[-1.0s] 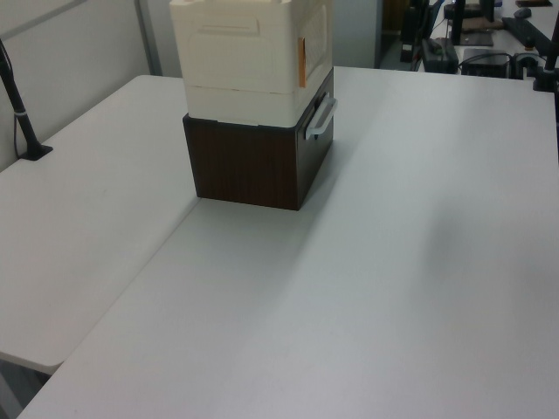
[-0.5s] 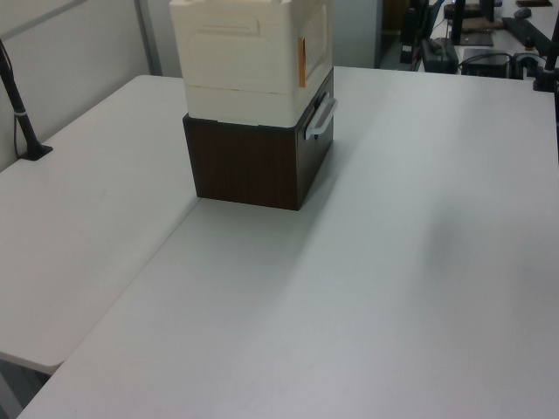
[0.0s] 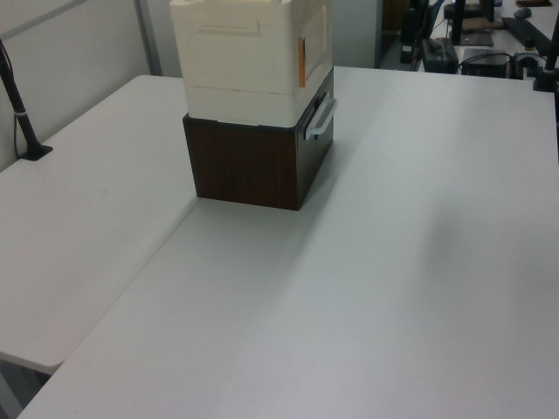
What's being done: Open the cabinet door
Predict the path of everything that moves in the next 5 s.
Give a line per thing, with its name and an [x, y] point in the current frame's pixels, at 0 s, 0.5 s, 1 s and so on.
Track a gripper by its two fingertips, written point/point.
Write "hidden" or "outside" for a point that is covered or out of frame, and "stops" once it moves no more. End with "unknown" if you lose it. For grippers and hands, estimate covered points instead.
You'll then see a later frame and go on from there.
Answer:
cream cabinet door with orange handle: [313, 42] [313, 42] [313, 42] [313, 42] [313, 42] [313, 42] [313, 42] [313, 42] [314, 42] [327, 42] [354, 38]
gripper: [416, 45]/[408, 62] [417, 47]/[408, 63] [402, 39]/[399, 56] [364, 24]/[359, 42] [333, 33]/[329, 39] [316, 40]/[312, 46] [305, 50]/[301, 54] [305, 50]/[303, 52] [305, 50]/[303, 52] [330, 50]/[329, 52] [378, 45]/[377, 47]

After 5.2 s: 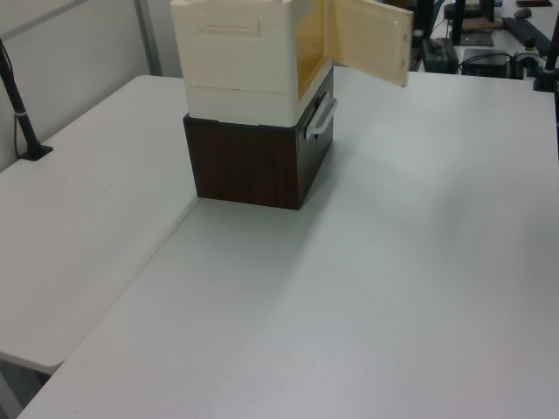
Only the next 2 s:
cream cabinet door with orange handle: [368, 35] [384, 25] [384, 19] stops
gripper: [413, 41]/[411, 47] [468, 1]/[462, 11] outside [451, 8]/[439, 19] [424, 43]/[412, 59]

